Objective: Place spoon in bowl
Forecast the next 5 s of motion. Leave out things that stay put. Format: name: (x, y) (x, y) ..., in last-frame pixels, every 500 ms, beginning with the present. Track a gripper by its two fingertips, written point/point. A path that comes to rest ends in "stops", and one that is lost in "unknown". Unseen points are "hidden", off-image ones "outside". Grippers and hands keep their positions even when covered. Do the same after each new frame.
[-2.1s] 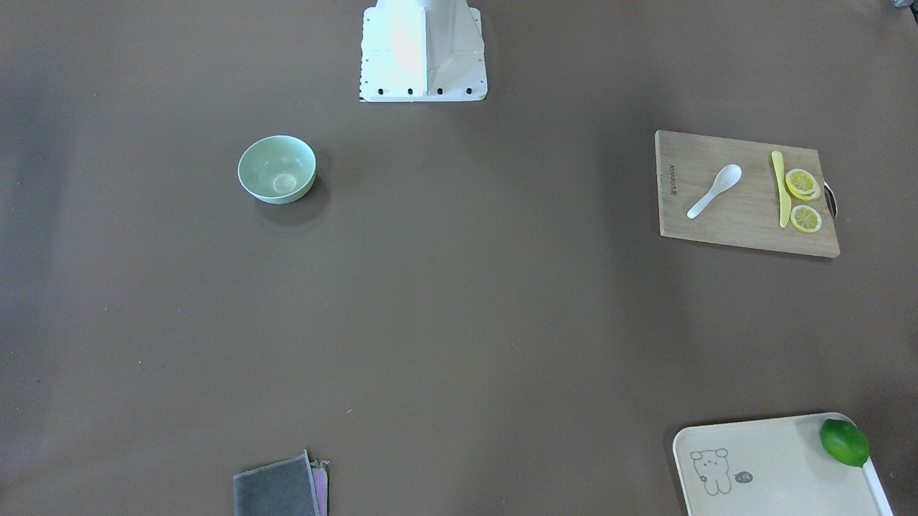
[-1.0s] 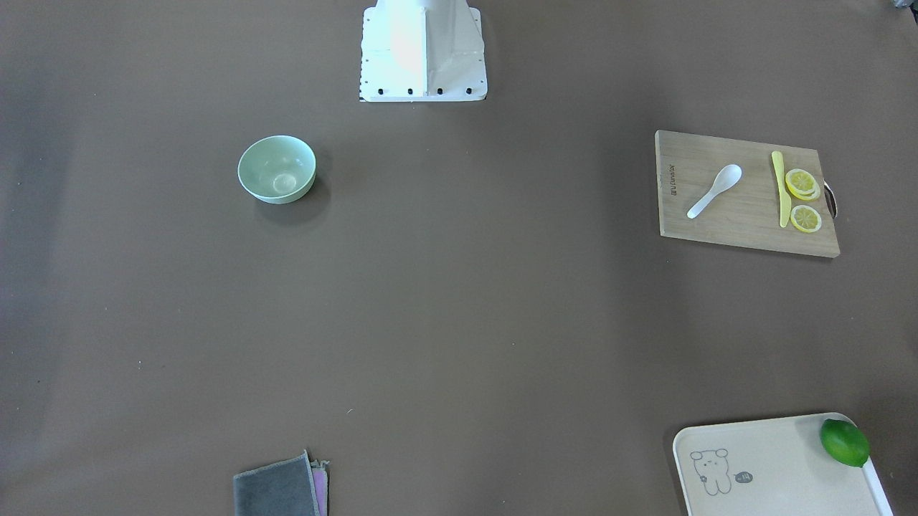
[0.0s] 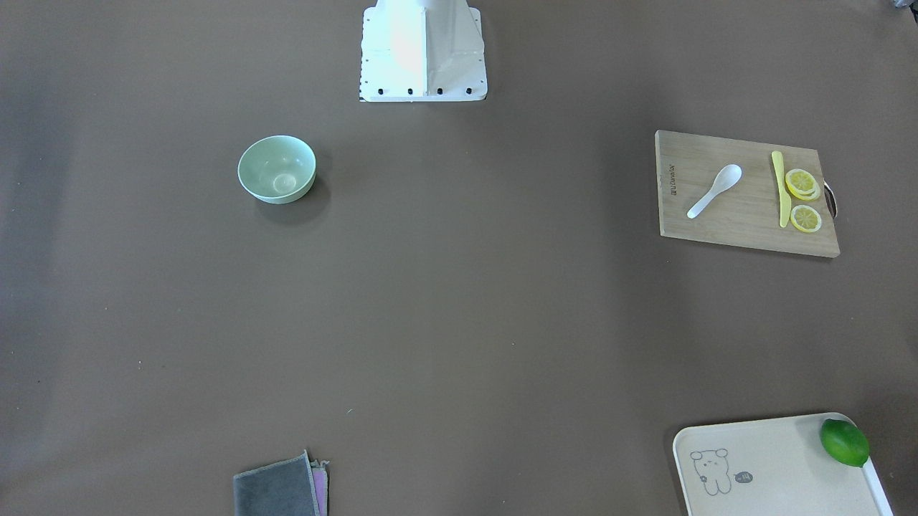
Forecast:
robot's left gripper: outside outside outside outside outside outside/(914, 205) (878, 249)/(816, 228) (819, 249)/(763, 225) (771, 240)/(721, 213) stops
robot's right gripper: outside outside outside outside outside outside (4, 169)/outside (137, 178)/(83, 192) (210, 173)/(160, 182) (255, 168)/(208, 176) (261, 172)/(227, 178)

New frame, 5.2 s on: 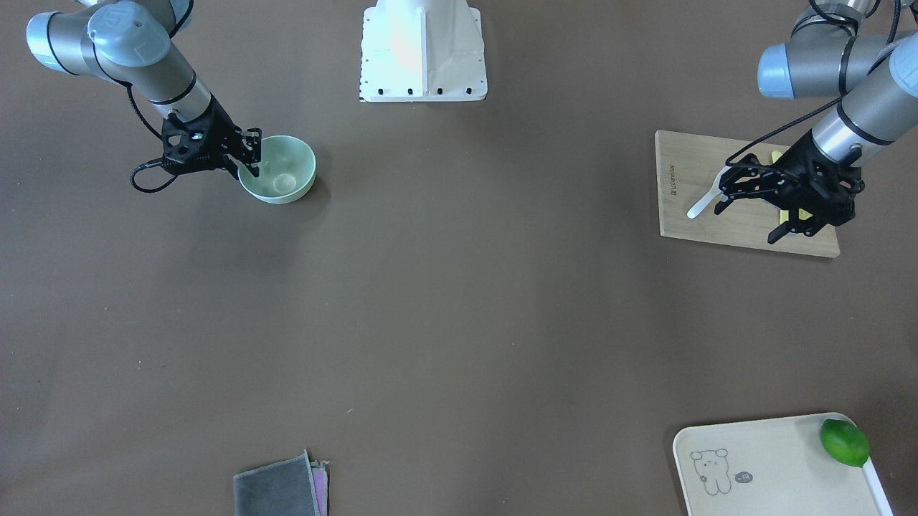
light green bowl: (277, 169) (300, 167) (339, 178) (388, 197) (420, 213) (430, 224) (440, 235) stops
robot's left gripper: (767, 240)/(718, 213) (768, 240)/(718, 214) (768, 241)/(719, 214) (737, 230)/(694, 200) (736, 218)/(696, 189) (739, 216)/(699, 188) (738, 216)/(698, 188) (735, 214)/(696, 186) (728, 207)/(696, 183) (719, 205)/(693, 185) (715, 206)/(691, 188)
robot's right gripper: (258, 174)/(237, 178) (262, 176)/(260, 176) (317, 183)/(315, 184) (371, 205)/(369, 205) (399, 229)/(397, 229) (402, 238)/(400, 238) (403, 237)/(398, 237) (427, 229)/(382, 230) (409, 235)/(359, 234) (392, 243)/(341, 242) (382, 247)/(331, 245)

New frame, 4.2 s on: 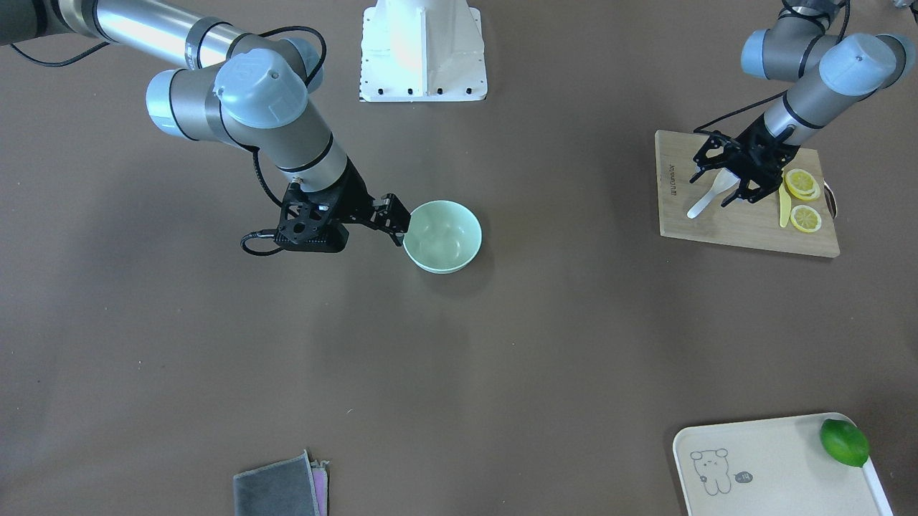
white spoon: (716, 189) (715, 190) (713, 190) (682, 194) (624, 202) (566, 209) (502, 230) (443, 260) stops
robot's left gripper: (722, 205)/(694, 183) (716, 205)/(692, 187) (714, 206)/(692, 190) (702, 199)/(700, 197) (676, 190)/(673, 188) (597, 202)/(593, 201) (485, 236)/(481, 235) (442, 266)/(438, 265) (445, 257)/(441, 256) (468, 265)/(446, 257) (602, 292)/(550, 272)
robot's right gripper: (399, 240)/(348, 239) (387, 245)/(335, 244) (377, 248)/(326, 247) (346, 244)/(294, 245) (237, 232)/(181, 243) (123, 247)/(63, 255) (43, 258)/outside (15, 245)/outside (11, 242)/outside (2, 241)/outside outside

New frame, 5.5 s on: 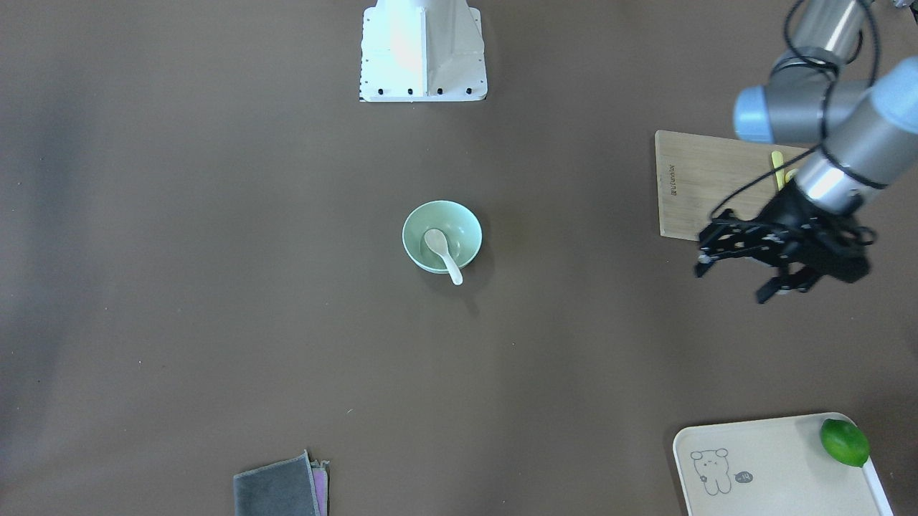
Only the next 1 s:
robot's left gripper: (858, 288)/(798, 266) outside outside

